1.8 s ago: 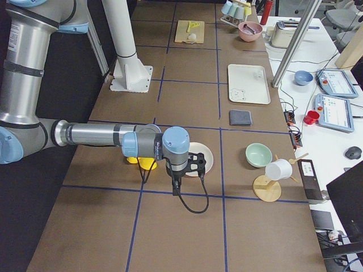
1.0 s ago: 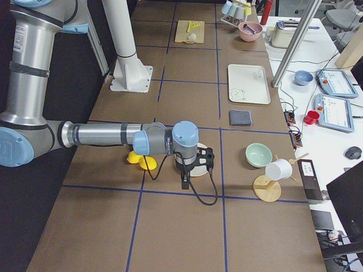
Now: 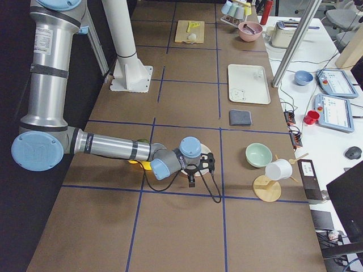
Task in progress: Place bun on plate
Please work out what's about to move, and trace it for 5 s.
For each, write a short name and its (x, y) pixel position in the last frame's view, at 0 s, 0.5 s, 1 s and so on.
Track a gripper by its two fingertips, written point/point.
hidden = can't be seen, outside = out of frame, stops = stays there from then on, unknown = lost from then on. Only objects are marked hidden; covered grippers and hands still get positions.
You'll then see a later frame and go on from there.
round cream plate: (196, 159) (197, 154) (198, 149) (199, 137) (199, 103) (199, 79) (196, 78) stops
left gripper: (192, 186)/(192, 182) (196, 179)/(196, 174) (201, 171)/(200, 167) (205, 156)/(204, 152) (207, 118)/(207, 115) (205, 91)/(205, 88) (198, 90)/(198, 87) (205, 96)/(205, 93) (212, 105)/(213, 102) (218, 138)/(221, 135) (212, 168)/(216, 165)

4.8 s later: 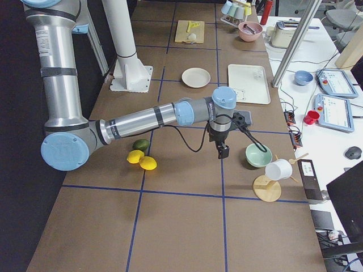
white bun: (192, 37) (192, 37) (192, 37) (192, 37) (192, 37) (192, 37) (192, 37) (194, 39) (197, 46) (196, 59) (195, 72)
left gripper: (221, 159)/(226, 156) (197, 184)/(199, 180) (182, 200)/(182, 196) stops
right gripper: outside outside outside (202, 19)/(202, 16) (196, 33)/(196, 30) (194, 37)/(194, 34) (192, 38)/(192, 36) (195, 40)/(195, 38) (198, 47)/(198, 45) (197, 60)/(197, 57) (197, 73)/(197, 70)

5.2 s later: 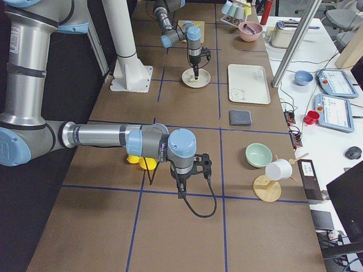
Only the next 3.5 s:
right gripper: (196, 79)/(196, 76) (198, 57)/(198, 54) (200, 34)/(200, 31) (202, 11)/(202, 9) outside outside outside outside

